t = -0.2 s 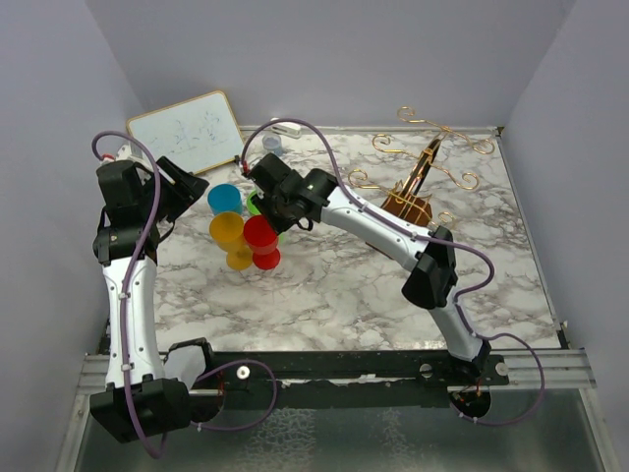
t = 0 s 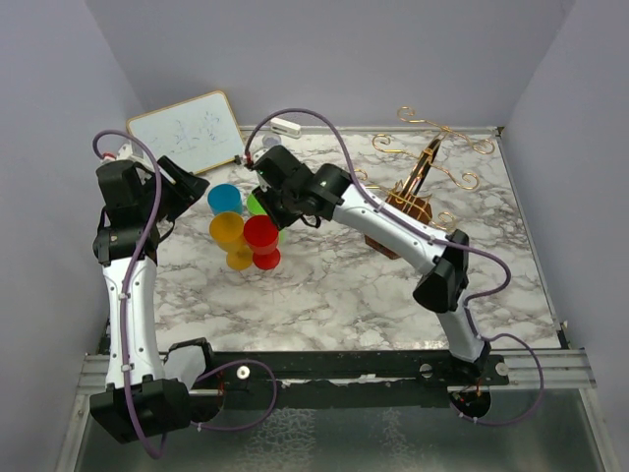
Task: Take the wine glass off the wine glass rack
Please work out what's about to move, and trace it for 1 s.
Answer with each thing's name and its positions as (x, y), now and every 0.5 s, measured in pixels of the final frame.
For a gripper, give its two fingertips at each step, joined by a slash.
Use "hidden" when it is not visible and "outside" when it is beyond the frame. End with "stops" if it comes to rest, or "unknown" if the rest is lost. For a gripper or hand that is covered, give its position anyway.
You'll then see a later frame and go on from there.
robot's left gripper: (191, 194)/(207, 181) (209, 176)/(232, 175) (197, 191)/(222, 190)
robot's right gripper: (273, 222)/(281, 216) (302, 204)/(325, 187) (373, 196)/(414, 178)

